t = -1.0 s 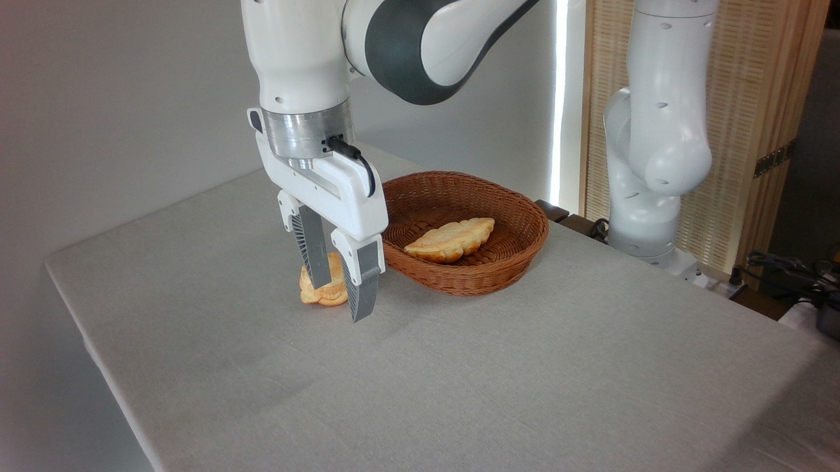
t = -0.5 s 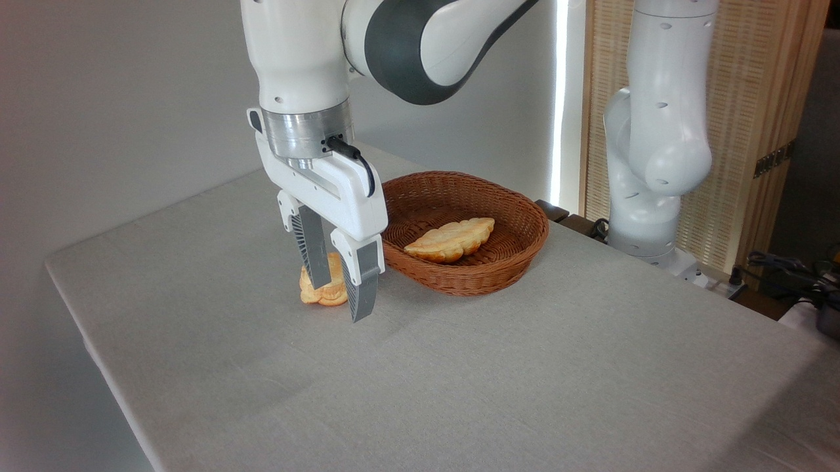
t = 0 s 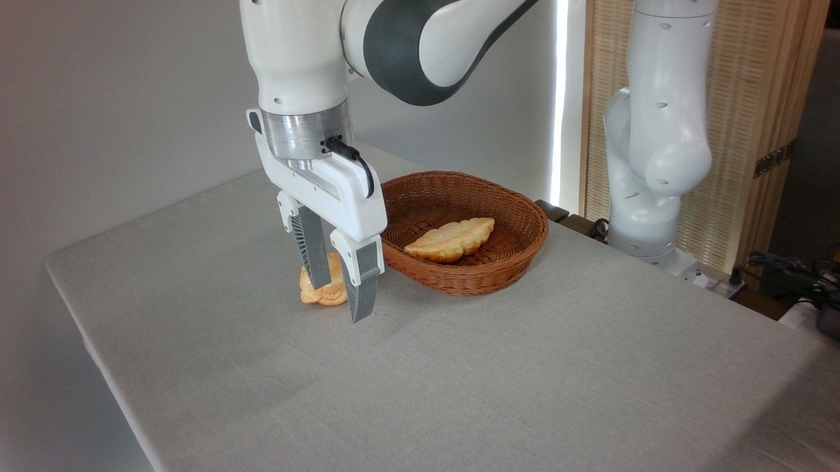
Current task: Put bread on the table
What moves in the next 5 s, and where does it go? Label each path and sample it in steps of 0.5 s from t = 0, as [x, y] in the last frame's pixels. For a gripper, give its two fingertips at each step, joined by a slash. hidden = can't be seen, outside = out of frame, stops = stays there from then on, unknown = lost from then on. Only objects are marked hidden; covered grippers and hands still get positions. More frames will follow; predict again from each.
robot gripper: [361, 320]/[322, 286] [361, 320]/[322, 286] [361, 320]/[322, 286] [361, 320]/[322, 286] [374, 297]/[337, 264] [391, 269]/[357, 238] [407, 247]/[376, 218] [420, 252]/[393, 224] [432, 257]/[410, 231] [441, 260]/[424, 236] [436, 256]/[424, 239]

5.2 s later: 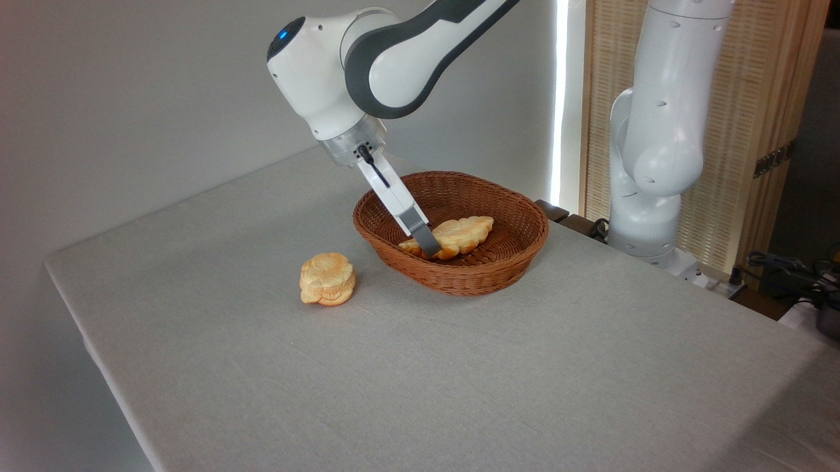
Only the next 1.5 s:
golden croissant bread: [449, 237] [434, 215] [384, 211] [328, 226]
robot gripper: [434, 254]/[424, 240] [420, 223]/[410, 211] [371, 214]/[360, 200] [319, 226]/[306, 208]

